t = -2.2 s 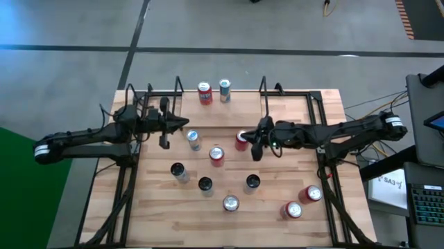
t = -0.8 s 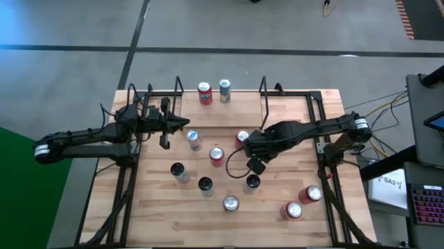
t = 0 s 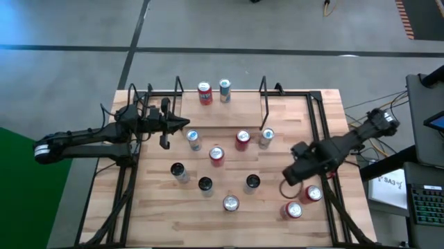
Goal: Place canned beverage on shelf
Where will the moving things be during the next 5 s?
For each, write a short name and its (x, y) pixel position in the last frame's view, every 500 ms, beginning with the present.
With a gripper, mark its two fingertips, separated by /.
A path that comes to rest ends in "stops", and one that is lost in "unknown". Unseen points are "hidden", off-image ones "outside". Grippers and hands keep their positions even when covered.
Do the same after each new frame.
robot's right gripper: (304, 173)/(304, 173) (311, 192)/(311, 192) (308, 193)/(314, 190) (310, 193)/(327, 188) (307, 193)/(325, 188) (306, 198)/(323, 193) (304, 199)/(320, 193) (306, 198)/(319, 193) (310, 195)/(323, 189) (306, 184)/(320, 179) (289, 168)/(302, 162)

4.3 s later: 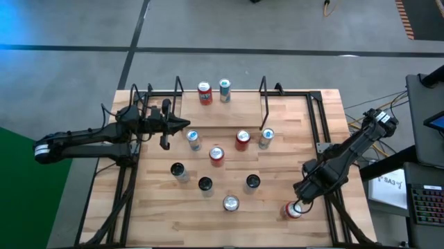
red soda can: hidden hidden (279, 148) (261, 120) (252, 105) (247, 107) (247, 109) stops
robot's right gripper: (311, 190)/(325, 185) (297, 176)/(311, 171) (279, 153)/(291, 146) (261, 122)/(273, 112) (253, 110)/(263, 101) (245, 112)/(254, 102) (245, 114)/(253, 104) stops

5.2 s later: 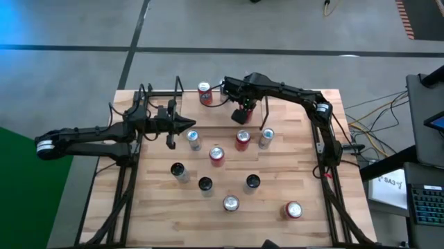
robot's right gripper: (243, 115)/(250, 103) (239, 111)/(248, 99) (236, 106)/(244, 94) (232, 115)/(238, 102) (232, 116)/(238, 103) (238, 104)/(240, 100) (252, 104)/(252, 104) (249, 111)/(249, 111) (246, 107)/(246, 107) (249, 109)/(249, 109) (250, 108)/(250, 108)

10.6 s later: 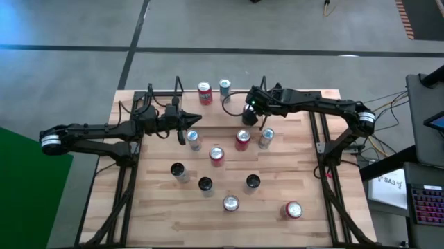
robot's right gripper: (256, 105)/(256, 105) (255, 105)/(255, 105) (257, 106)/(257, 106) (256, 105)/(256, 105) (247, 108)/(247, 108) (250, 107)/(250, 107) (253, 104)/(253, 104) (257, 105)/(257, 105) (259, 107)/(259, 107) (258, 107)/(258, 107) (250, 104)/(250, 104)

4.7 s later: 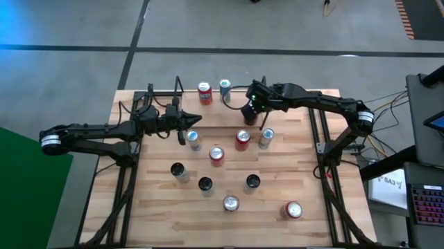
robot's left gripper: (202, 117)/(202, 117) (202, 117)/(202, 117) (202, 117)/(202, 117) (202, 117)/(202, 117) (202, 117)/(202, 117) (202, 117)/(202, 117) (202, 117)/(202, 117) (202, 117)/(202, 117) (202, 117)/(202, 117) (205, 127)/(205, 127) (204, 141)/(204, 141)
robot's right gripper: (254, 105)/(254, 105) (249, 105)/(249, 105) (250, 103)/(250, 103) (251, 102)/(251, 102) (257, 106)/(257, 106) (257, 107)/(257, 107) (258, 108)/(258, 107) (258, 107)/(258, 107) (256, 108)/(256, 108) (251, 123)/(251, 123) (250, 144)/(250, 144)

